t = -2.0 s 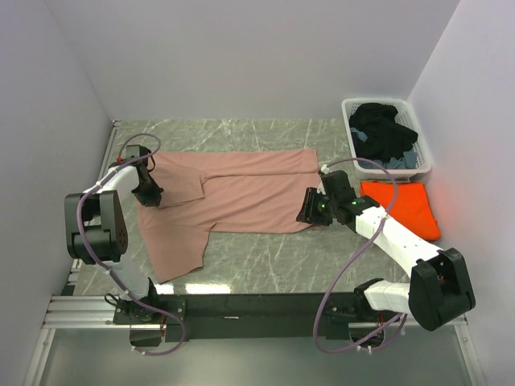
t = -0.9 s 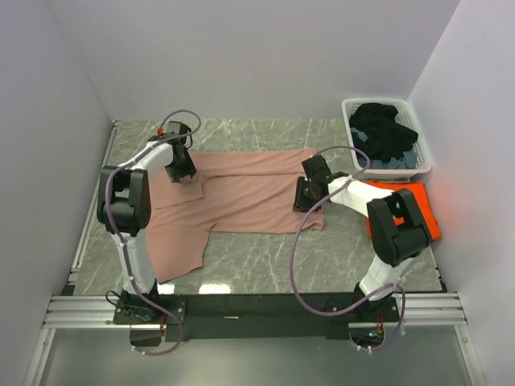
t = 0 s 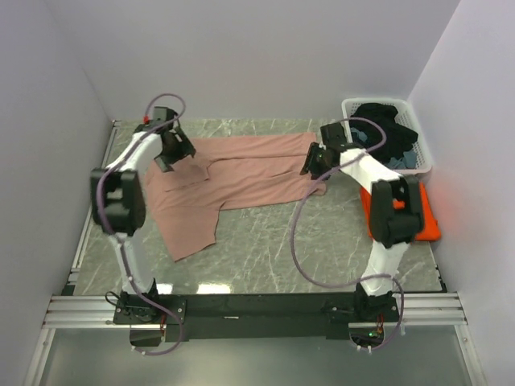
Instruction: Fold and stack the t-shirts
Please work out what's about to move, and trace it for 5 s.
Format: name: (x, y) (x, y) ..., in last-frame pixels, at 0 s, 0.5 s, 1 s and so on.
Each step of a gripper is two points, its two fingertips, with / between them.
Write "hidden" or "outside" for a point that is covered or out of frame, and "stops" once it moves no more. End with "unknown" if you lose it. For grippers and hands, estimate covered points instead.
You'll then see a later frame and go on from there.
robot's left gripper: (174, 169)/(192, 157) (146, 215)/(160, 202) (149, 213)/(155, 208) (148, 210)/(148, 210) (148, 210)/(148, 210) (148, 210)/(148, 210) (147, 211)/(147, 211) (148, 216)/(148, 216) (150, 221)/(150, 221) (149, 220)/(149, 220) (148, 218)/(148, 218)
robot's right gripper: (301, 174)/(311, 178) (307, 203)/(320, 210) (317, 202)/(325, 211) (319, 195)/(323, 206) (319, 191)/(322, 202) (320, 186)/(322, 196) (321, 195)/(321, 195) (332, 192)/(332, 192) (327, 201)/(337, 210) (320, 200)/(327, 211) (324, 209)/(324, 209)

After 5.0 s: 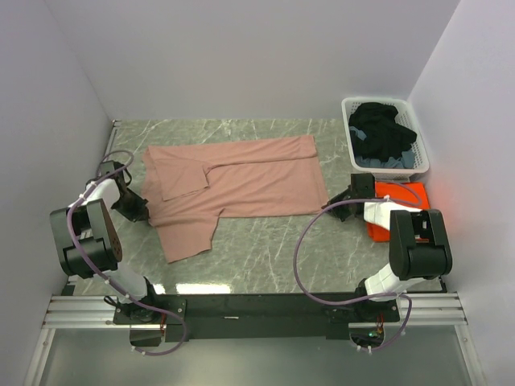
robot's left gripper: (148, 218)/(148, 218) (142, 207)/(142, 207) (141, 205)/(141, 205) (143, 185)/(143, 185) (146, 183)/(147, 183) (145, 181)/(148, 177) (135, 188)/(149, 170) (143, 213)/(156, 198) (144, 208)/(154, 195) stops
robot's right gripper: (324, 208)/(324, 208) (333, 195)/(333, 195) (334, 190)/(334, 190) (328, 171)/(328, 171) (326, 171)/(326, 171) (325, 166)/(328, 169) (322, 179)/(329, 184) (315, 184)/(322, 190) (317, 184)/(324, 191) (316, 186)/(324, 192) (314, 188)/(320, 193)

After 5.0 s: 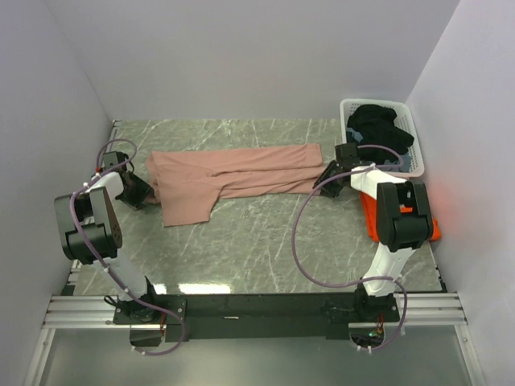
pink t-shirt: (227, 178) (227, 178) (227, 178) (227, 178) (227, 178) (226, 179) (225, 179) (224, 179) (224, 182) (223, 186) (222, 188)
robot's left gripper: (146, 205)/(153, 196) (146, 205)/(153, 196) (146, 205)/(153, 196) (146, 205)/(153, 196) (149, 202)/(150, 202) (148, 202)/(148, 202) (147, 203)/(147, 203) (146, 203)/(146, 203) (137, 204)/(137, 204) (138, 211)/(138, 211) (125, 213)/(137, 194)
robot's right gripper: (314, 188)/(320, 193) (329, 190)/(336, 196) (363, 180)/(370, 186) (323, 187)/(330, 193) (311, 192)/(317, 198) (310, 193)/(317, 199) (311, 192)/(317, 198) (314, 195)/(314, 195) (322, 193)/(322, 193) (325, 200)/(326, 201) (322, 192)/(332, 196)

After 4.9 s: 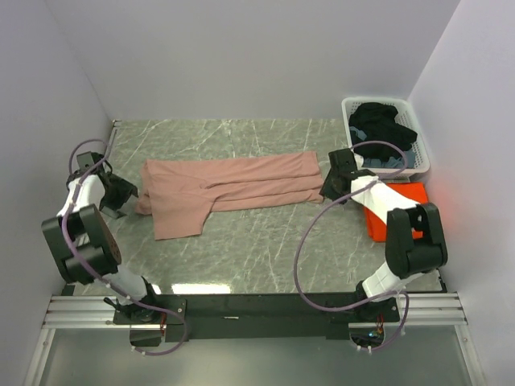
robot's left gripper: (126, 214)/(137, 197) (149, 236)/(164, 221) (161, 238)/(162, 236) (165, 177)/(165, 177) (178, 159)/(178, 159) (176, 144)/(176, 144) (164, 158)/(175, 145) (157, 180)/(162, 175) (150, 201)/(153, 197) (147, 201)/(151, 197) (145, 203)/(150, 198)
robot's right gripper: (324, 195)/(333, 199) (308, 202)/(319, 206) (306, 205)/(317, 209) (306, 205)/(318, 208) (305, 201)/(316, 204) (289, 182)/(299, 183) (263, 189)/(273, 186) (254, 191)/(255, 191) (247, 196)/(248, 195) (255, 172)/(257, 171) (277, 178)/(280, 177)

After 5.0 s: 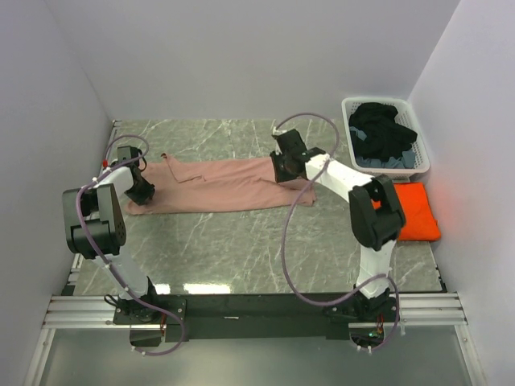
pink t-shirt: (219, 185) (219, 185) (220, 185) (219, 185) (219, 185) (219, 185) (219, 186) (220, 189) (221, 200) stops
robot's left gripper: (145, 203)/(150, 198) (144, 203)/(148, 199) (140, 206)/(148, 198) (126, 206)/(139, 187) (137, 223)/(146, 204) (135, 218)/(140, 202) (136, 210)/(136, 210) (131, 215)/(131, 215) (126, 233)/(129, 223) (117, 210)/(127, 188) (162, 217)/(177, 203)
robot's right gripper: (277, 180)/(280, 179) (283, 189)/(287, 188) (308, 165)/(314, 166) (303, 186)/(319, 197) (301, 190)/(311, 208) (296, 188)/(303, 206) (302, 195)/(303, 199) (312, 202)/(312, 202) (316, 214)/(325, 221) (299, 200)/(310, 201) (287, 213)/(297, 210)

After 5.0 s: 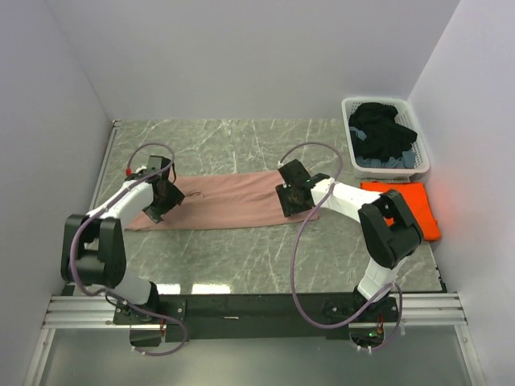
pink t-shirt: (221, 200) (229, 203) (236, 199) (240, 200) (232, 209) (222, 222) (223, 223) (225, 217) (227, 215) (226, 209) (226, 209)
robot's left gripper: (163, 218)/(178, 204) (165, 198)/(185, 188) (177, 163)/(201, 158) (173, 170)/(194, 160) (166, 180)/(189, 170) (174, 180)/(196, 171) (198, 184)/(217, 178) (222, 170)/(242, 168) (192, 166)/(216, 158) (137, 187)/(161, 172) (138, 193)/(162, 178)
robot's right gripper: (287, 214)/(297, 211) (269, 256)/(277, 249) (259, 243)/(270, 234) (274, 228)/(288, 222) (246, 272)/(256, 263) (239, 268)/(251, 258) (275, 240)/(289, 236) (272, 239)/(285, 235) (226, 257)/(234, 248) (209, 269)/(213, 258) (234, 271)/(238, 261)

